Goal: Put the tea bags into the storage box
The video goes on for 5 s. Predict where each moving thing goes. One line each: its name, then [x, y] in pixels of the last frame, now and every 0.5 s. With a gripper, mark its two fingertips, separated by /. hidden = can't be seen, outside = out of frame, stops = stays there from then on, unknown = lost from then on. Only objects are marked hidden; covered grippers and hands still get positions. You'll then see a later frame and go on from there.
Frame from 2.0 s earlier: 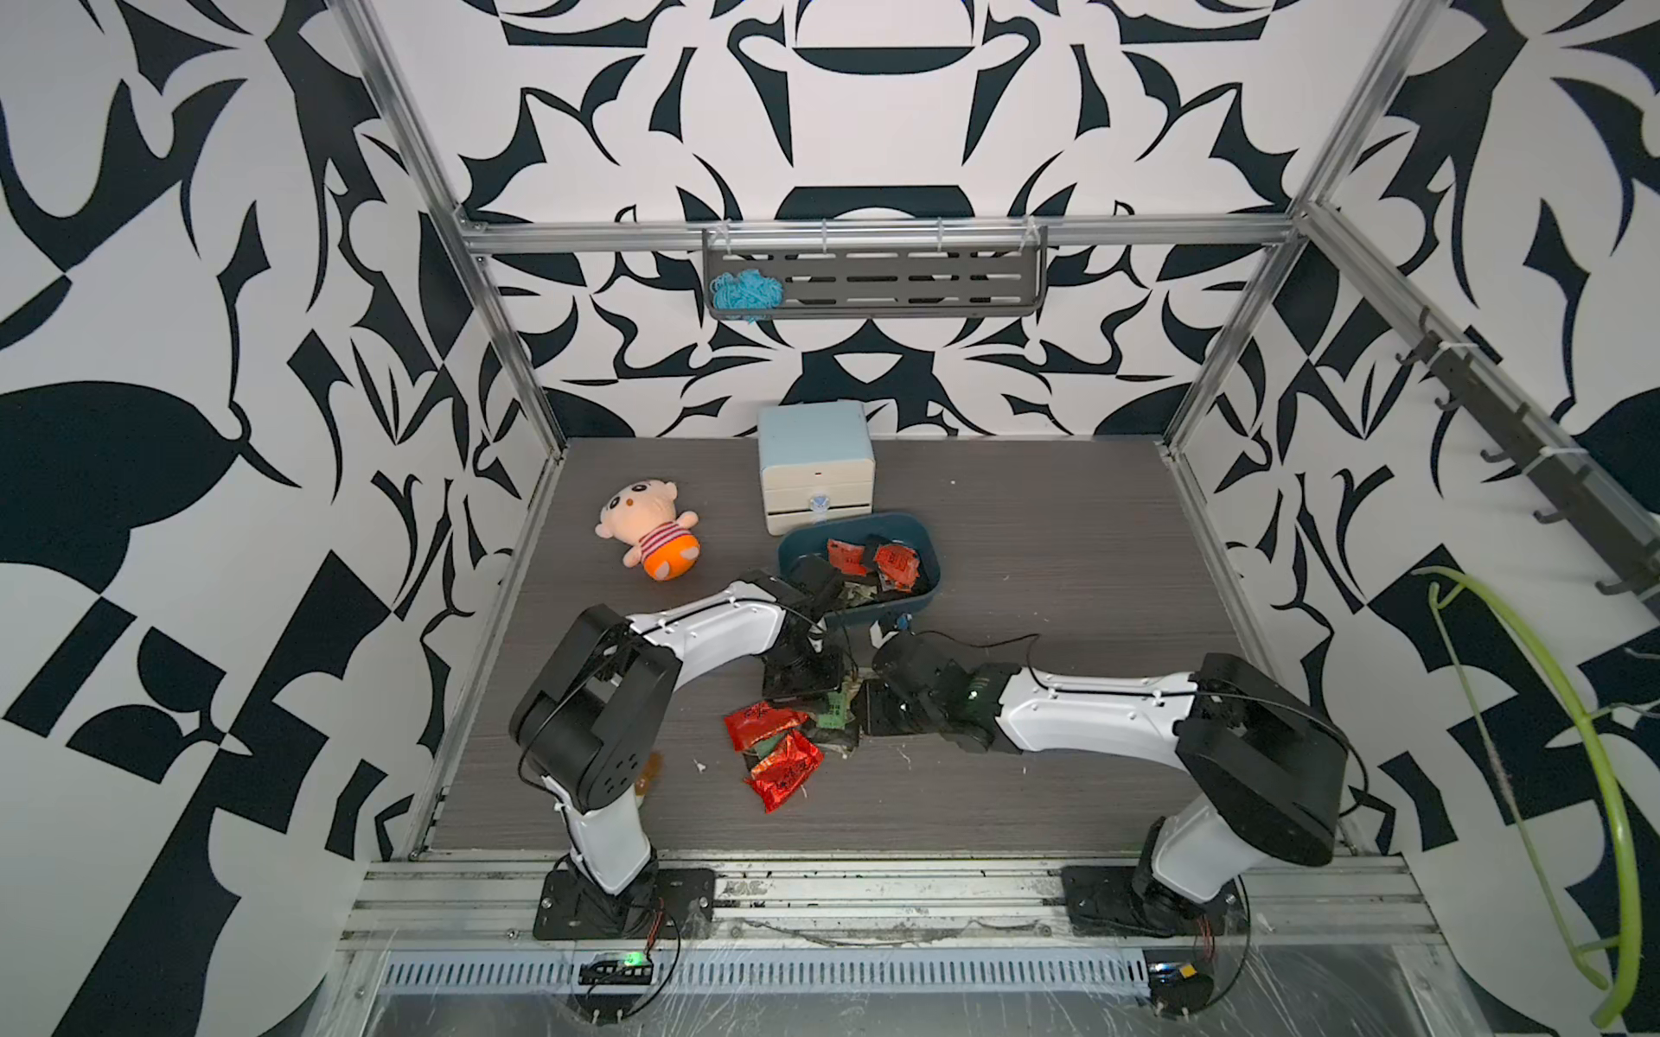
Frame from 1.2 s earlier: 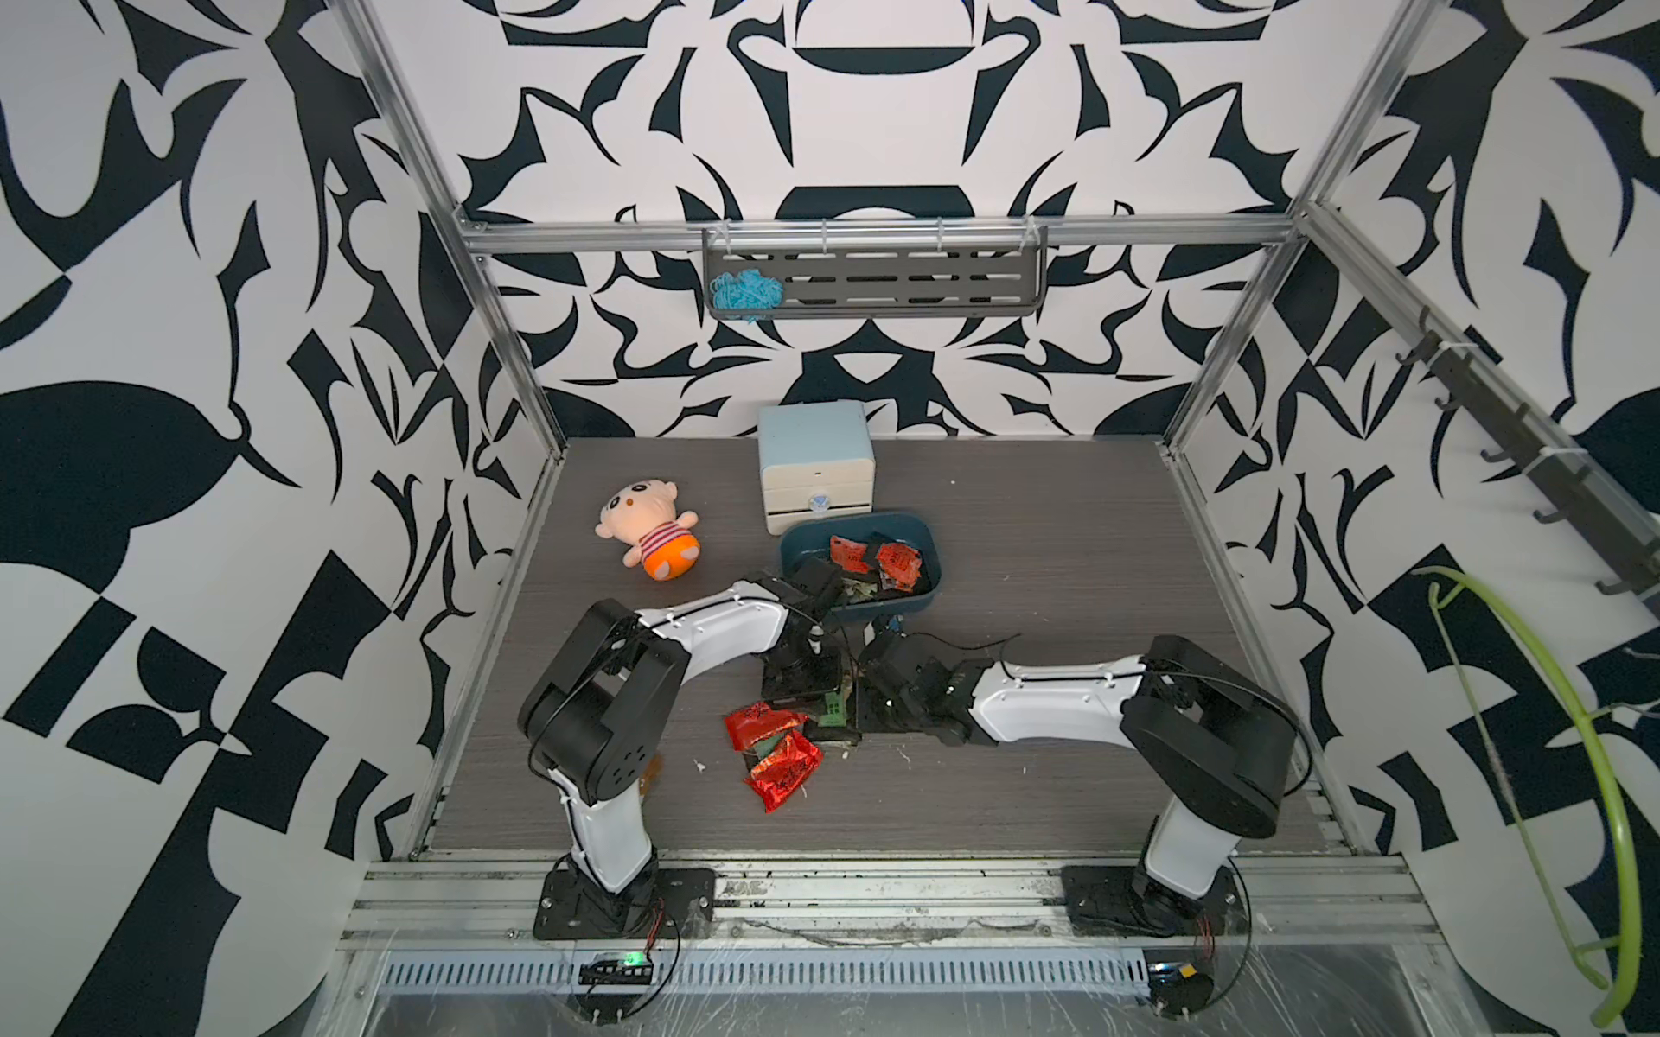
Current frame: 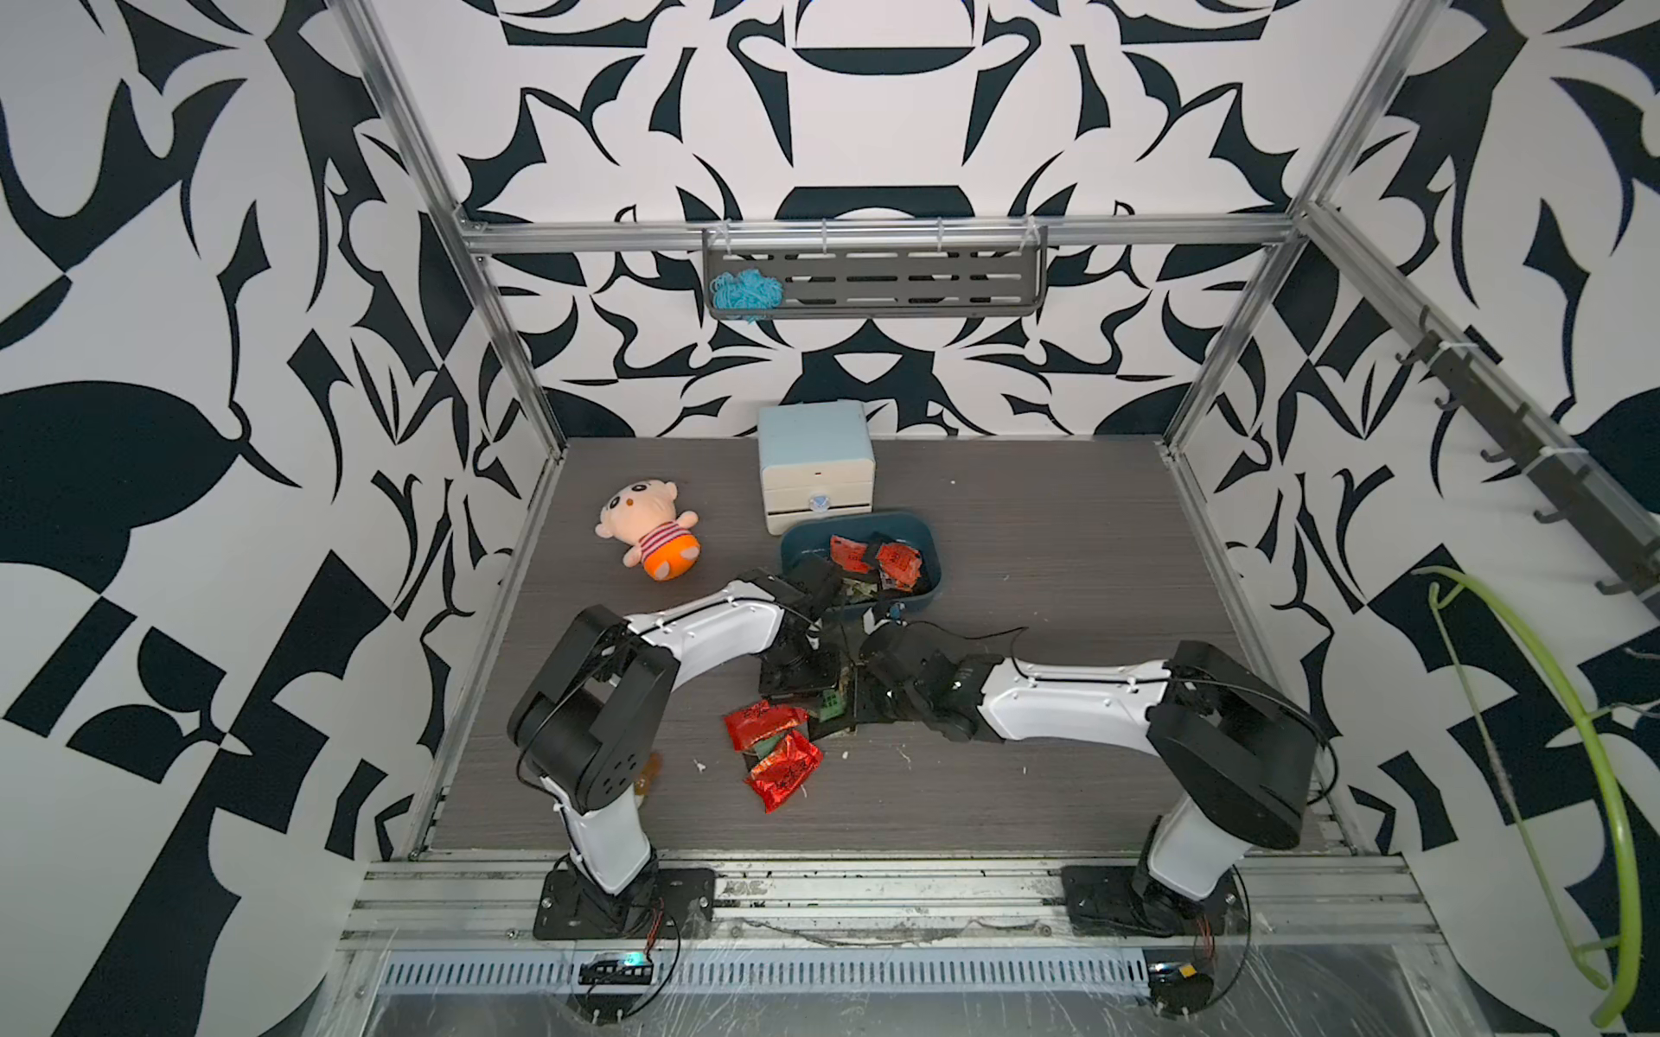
green tea bag: [830, 705] [837, 690] [859, 649] [874, 540] [857, 547] stops
left gripper: [817, 700]/[827, 692] [807, 672]/[826, 661] [783, 646]/[805, 634] [783, 667]/[798, 643] [799, 668]/[812, 643] [799, 666]/[812, 640] [803, 670]/[816, 643] [819, 682]/[832, 654] [859, 715]/[874, 690] [860, 724]/[875, 702] [864, 725]/[877, 707]
right gripper: [848, 710]/[851, 697] [860, 695]/[863, 683] [887, 655]/[887, 642] [902, 550]/[902, 537] [885, 550]/[885, 534] [908, 556]/[905, 521] [960, 595]/[957, 552] [973, 676]/[966, 636] [932, 712]/[922, 682] [900, 708]/[893, 682] [891, 707]/[886, 682]

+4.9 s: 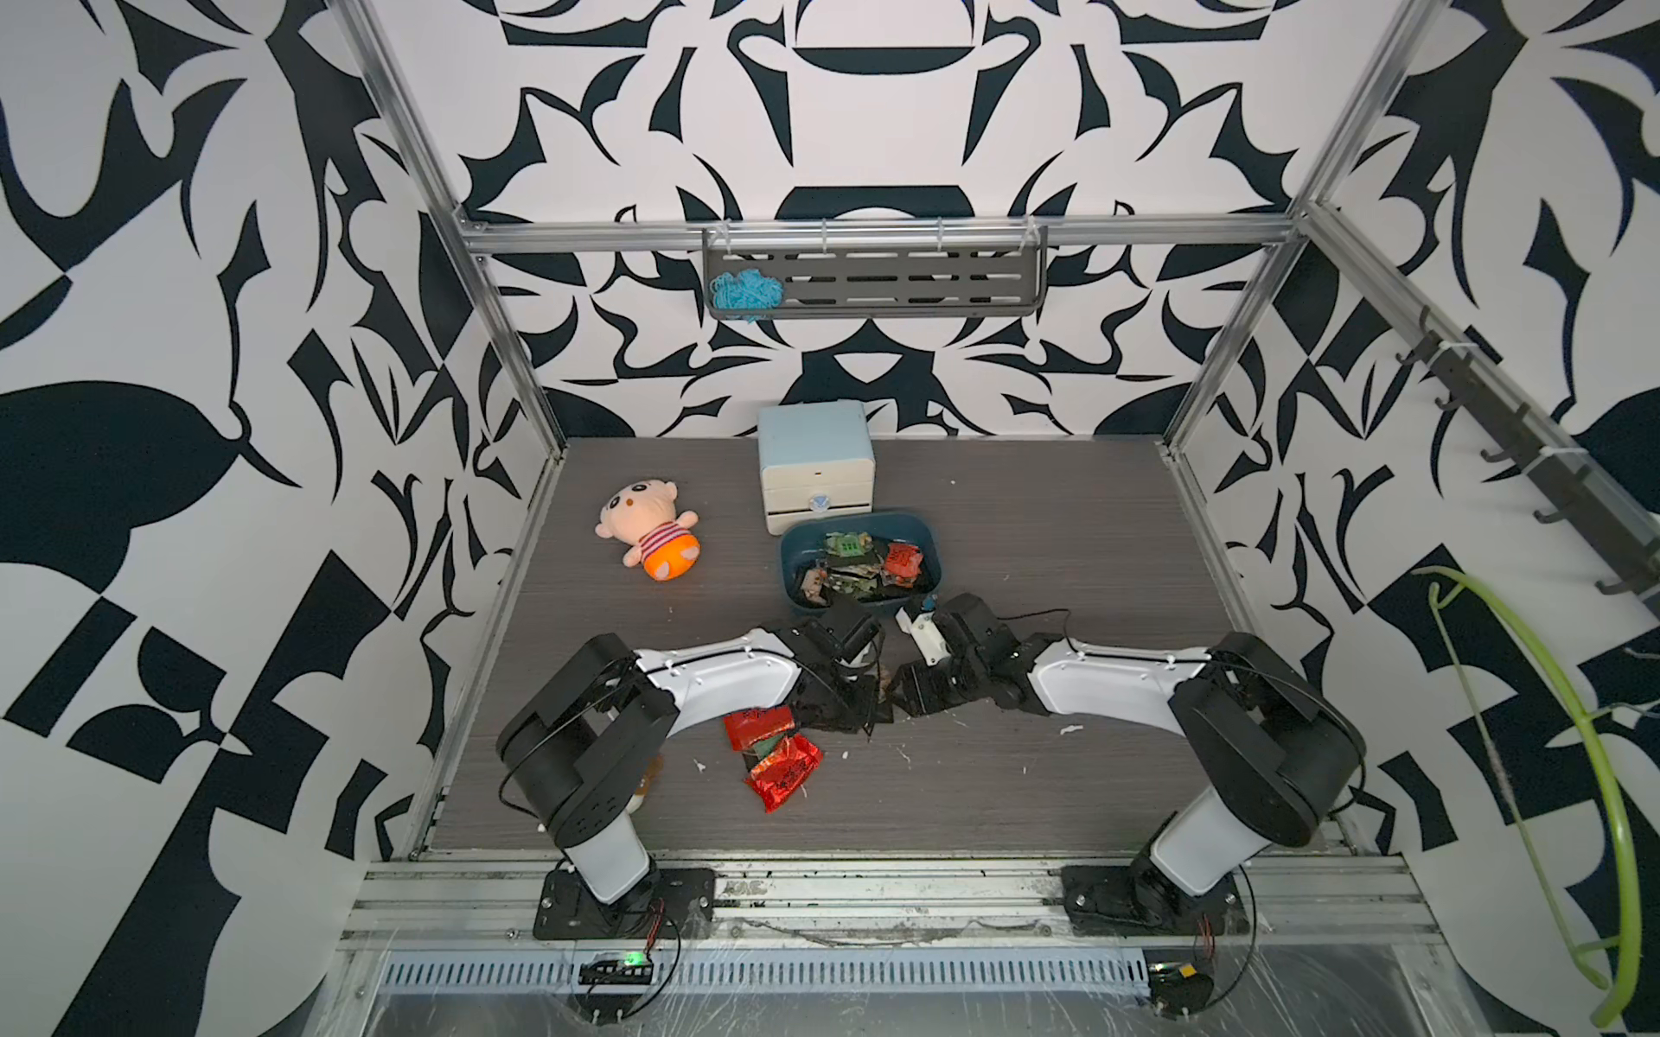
yellow and black tea bag: [864, 692] [864, 692] hidden [869, 695] [880, 667] [875, 605] [857, 552] stops
left gripper: [864, 726]/[877, 708] [866, 723]/[879, 705] [861, 723]/[874, 705] [846, 713]/[861, 690] [822, 687]/[836, 660] [806, 678]/[820, 650] [800, 677]/[817, 648] [797, 676]/[816, 647] [793, 674]/[813, 644] [788, 671]/[809, 640] [750, 736]/[757, 705]
right gripper: [892, 708]/[887, 682] [887, 702]/[882, 682] [882, 698]/[879, 682] [890, 697]/[884, 684] [905, 672]/[902, 659] [898, 611]/[897, 598] [882, 557]/[882, 543] [887, 575]/[884, 557] [907, 632]/[896, 608] [926, 690]/[908, 658] [885, 718]/[865, 689]

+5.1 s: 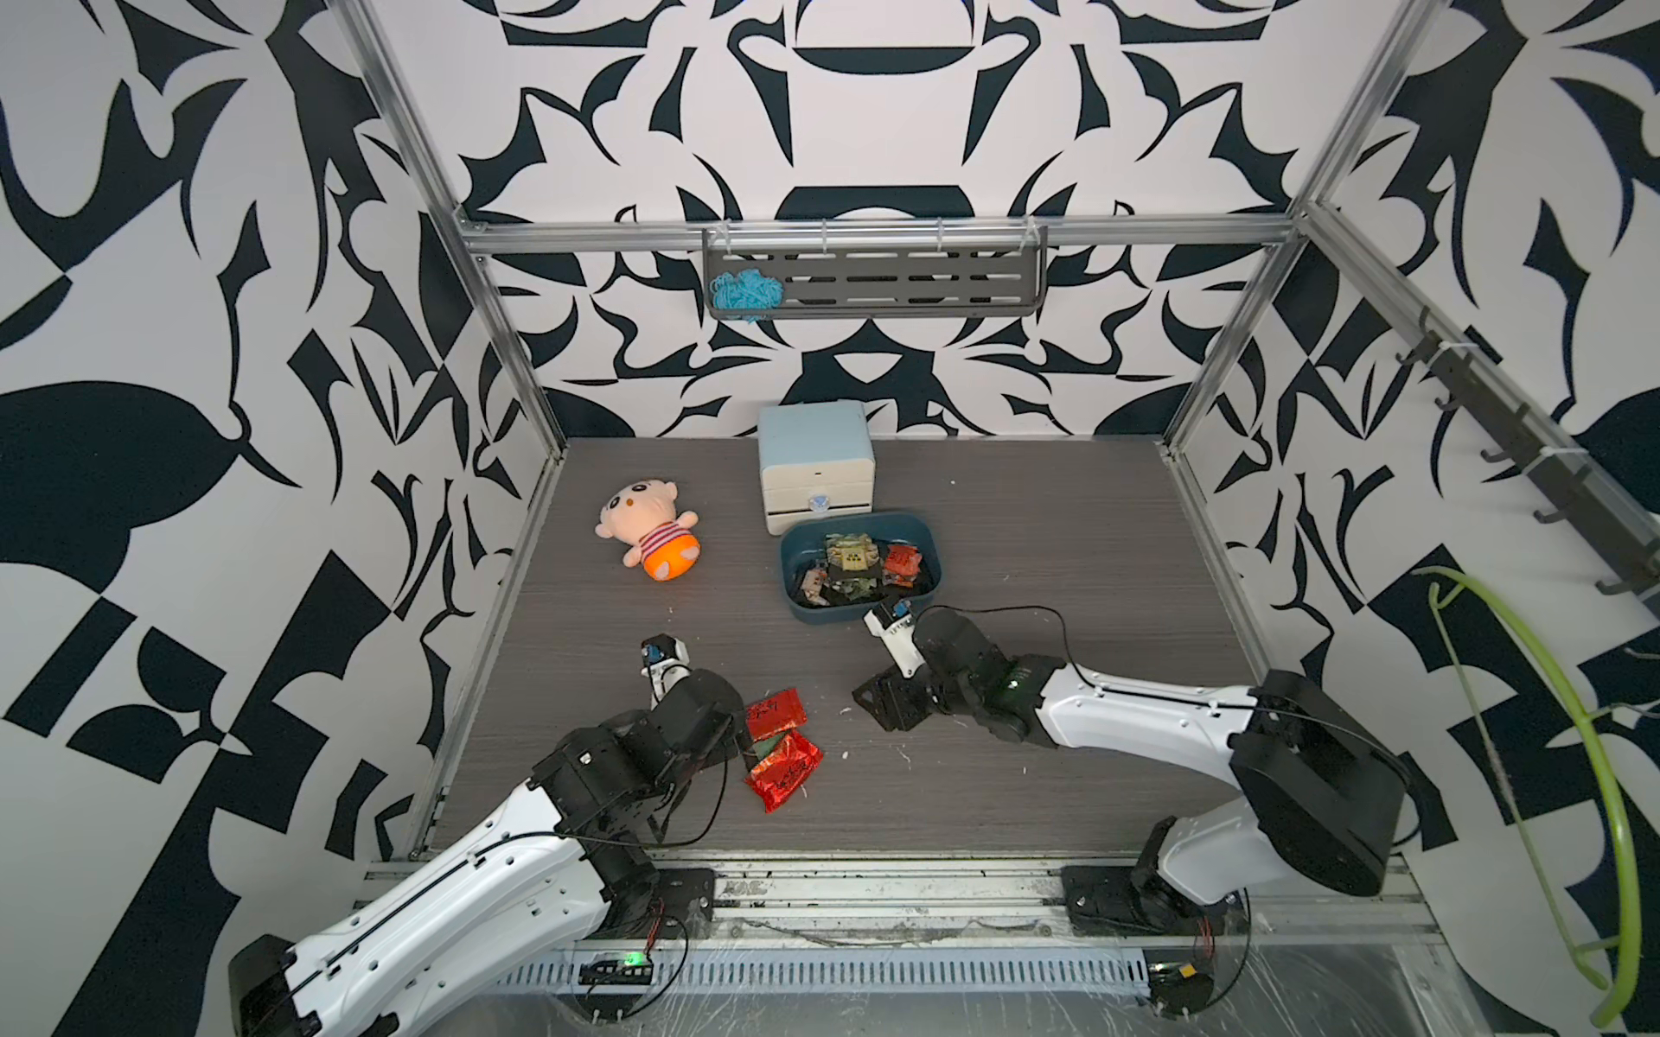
red tea bag: [765, 723] [765, 723] [765, 723] [768, 718] [770, 716] [774, 710] [777, 704] [801, 664] [830, 616] [859, 573] [881, 553]
left gripper: [742, 749]/[747, 718] [742, 752]/[747, 721] [742, 757]/[747, 726] [757, 754]/[763, 726] [752, 736]/[757, 723] [752, 727]/[757, 715] [752, 717]/[757, 707] [775, 676]/[780, 665] [804, 626]/[809, 615] [832, 579]/[837, 569] [852, 553]/[857, 542]
right gripper: [877, 723]/[856, 695] [835, 723]/[814, 697] [825, 726]/[804, 703] [814, 726]/[794, 700] [814, 726]/[794, 700] [825, 727]/[804, 700] [836, 728]/[815, 700] [882, 709]/[865, 677] [938, 684]/[925, 648] [981, 665]/[971, 626] [973, 668]/[960, 630]

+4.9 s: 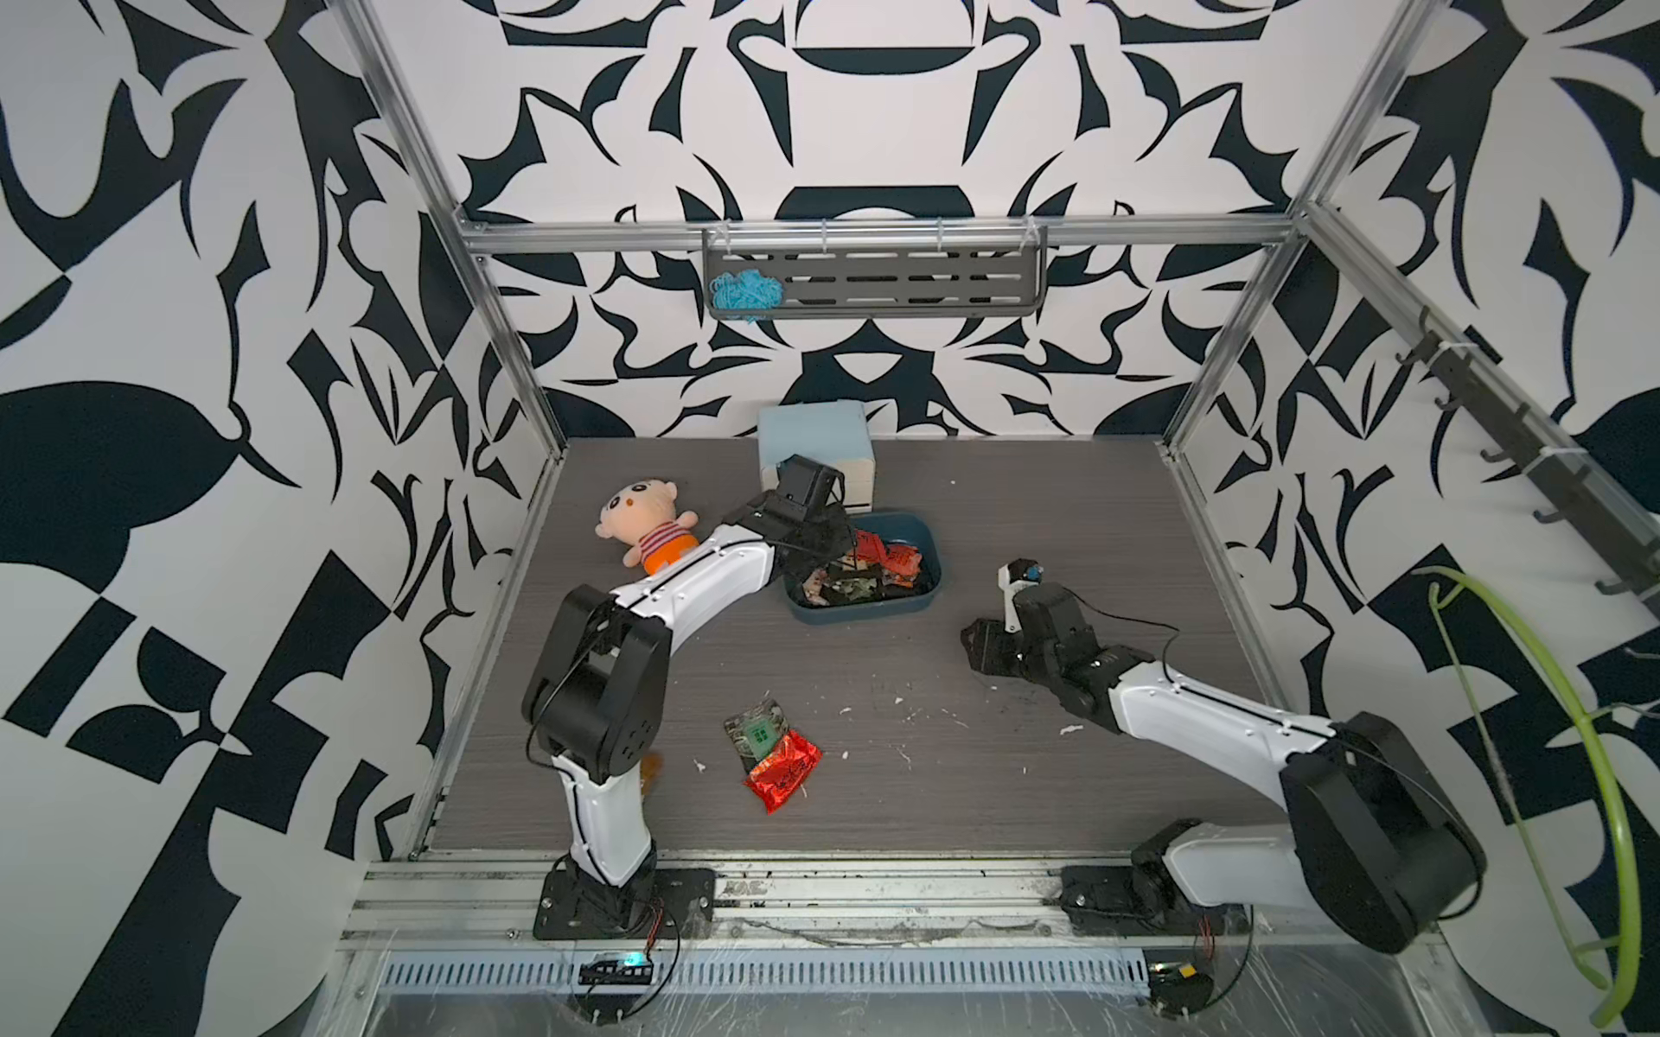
red tea bag: [783, 770] [783, 770] [783, 770] [783, 770] [783, 770] [783, 770] [784, 769] [785, 768] [791, 765] [804, 739] [843, 607]
left gripper: [851, 552]/[856, 542] [859, 555]/[864, 544] [859, 563]/[871, 539] [833, 573]/[851, 550] [796, 651]/[814, 627] [770, 730]/[790, 705] [763, 768]/[781, 744] [768, 777]/[781, 757] [773, 778]/[781, 767] [776, 757]/[783, 747] [820, 622]/[827, 612]
right gripper: [975, 669]/[962, 630] [965, 666]/[952, 630] [965, 661]/[952, 622] [960, 664]/[944, 625] [926, 684]/[908, 656] [865, 734]/[843, 710] [835, 757]/[812, 734] [825, 760]/[804, 739] [822, 762]/[801, 741] [913, 731]/[884, 679] [996, 682]/[991, 620]

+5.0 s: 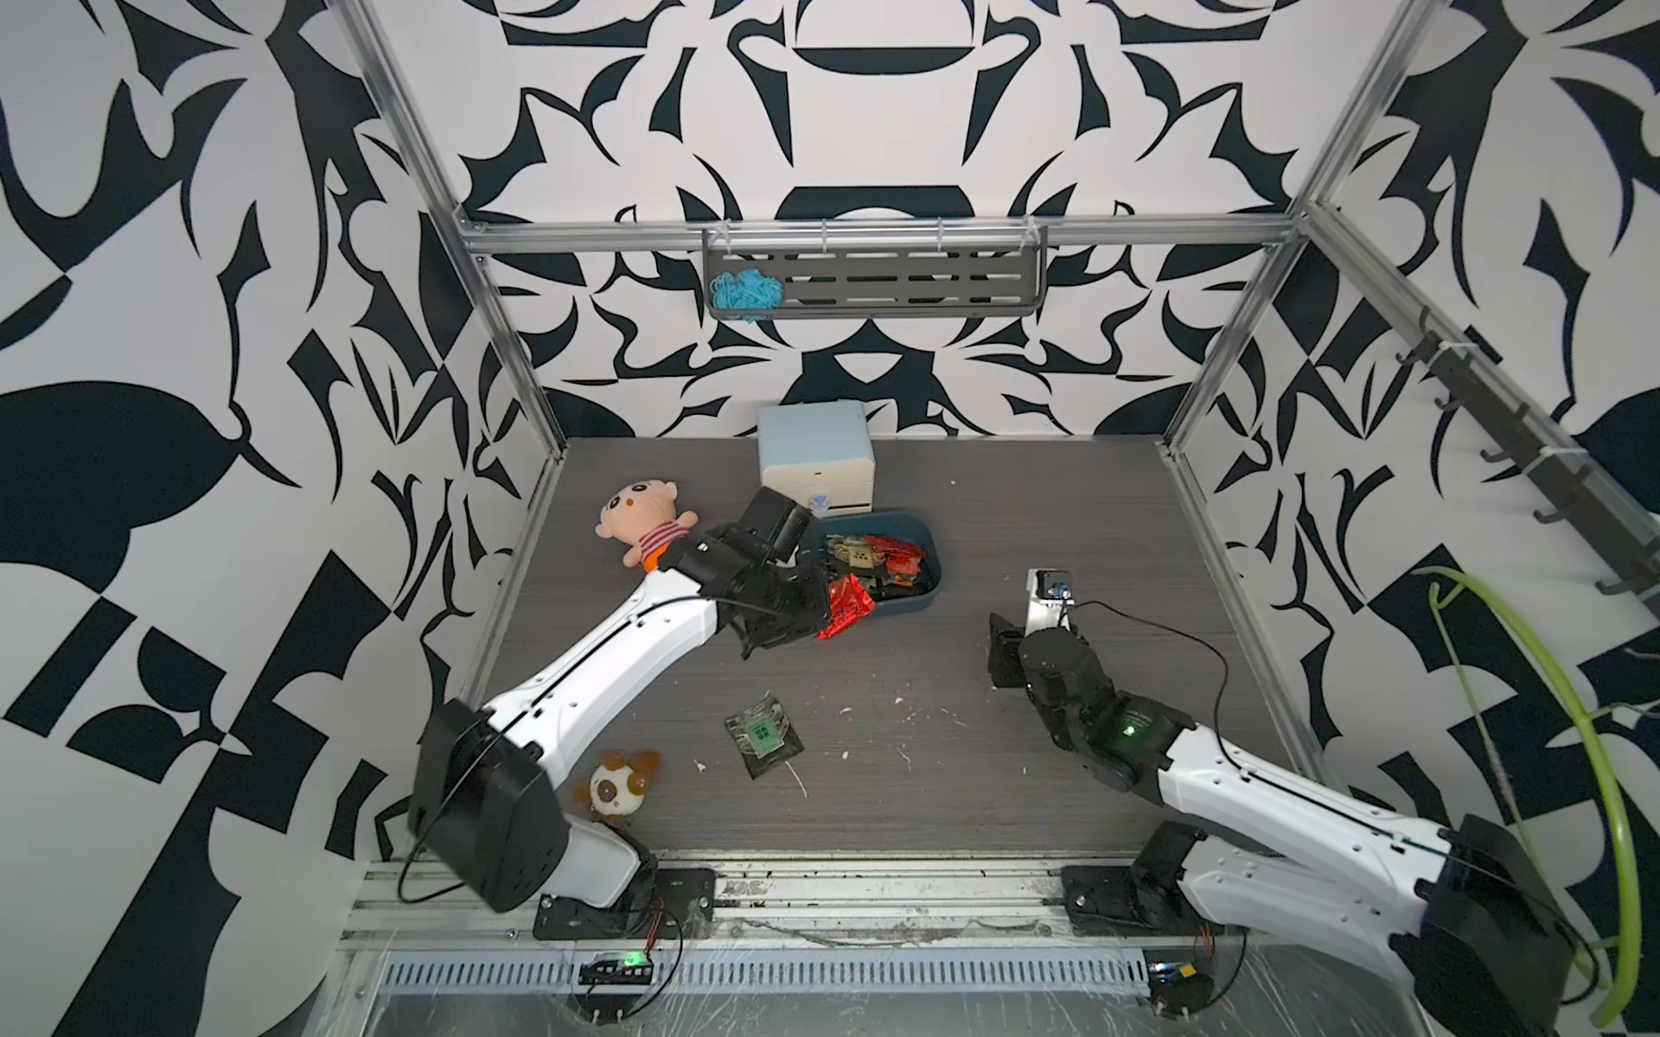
red tea bag: [843, 607] [843, 586] [843, 565] [814, 563] stops
left gripper: [820, 622]/[827, 612] [823, 600]/[832, 588] [826, 579]/[837, 564] [812, 565]/[835, 542] [779, 618]/[801, 595] [750, 672]/[771, 648] [741, 728]/[764, 701] [738, 758]/[759, 731] [741, 760]/[757, 738] [747, 749]/[757, 735] [746, 730]/[753, 720]
right gripper: [996, 682]/[991, 620] [989, 684]/[983, 628] [982, 686]/[975, 636] [978, 687]/[970, 638] [972, 688]/[960, 639] [951, 697]/[934, 650] [868, 733]/[847, 700] [820, 753]/[797, 726] [804, 760]/[783, 731] [802, 760]/[781, 731] [842, 748]/[823, 714]

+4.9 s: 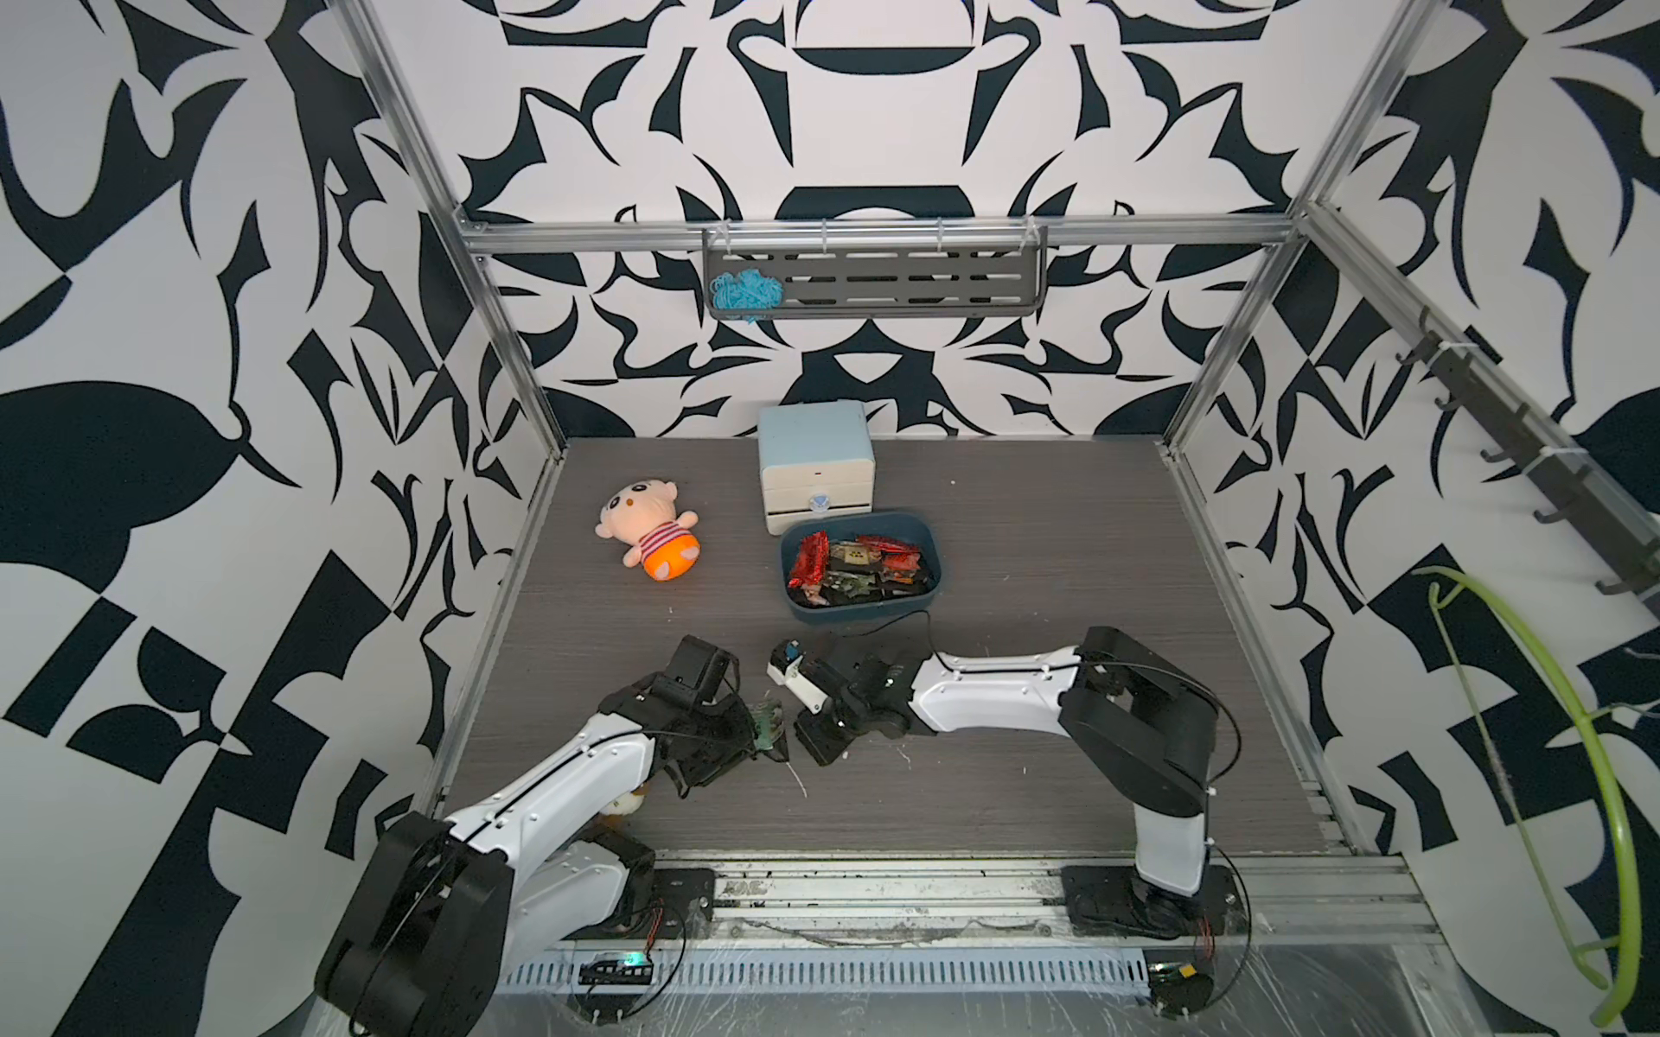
dark green tea bag: [765, 731] [747, 658] [807, 537] [869, 521] [879, 534] [887, 547] stops
left gripper: [750, 744]/[757, 734] [731, 674]/[737, 664] [799, 550]/[804, 539] [856, 531]/[864, 521] [869, 542]/[877, 531] [861, 565]/[879, 544] [822, 573]/[839, 546] [766, 594]/[785, 580] [698, 617]/[729, 633] [630, 627]/[700, 624] [580, 629]/[680, 612]
right gripper: [814, 762]/[794, 734] [952, 692]/[942, 638] [983, 679]/[980, 627] [986, 682]/[983, 630] [980, 684]/[978, 633] [978, 684]/[973, 633] [984, 683]/[976, 628] [995, 677]/[984, 620] [1022, 666]/[1012, 609] [1042, 640]/[1094, 621] [1058, 616]/[1161, 628]

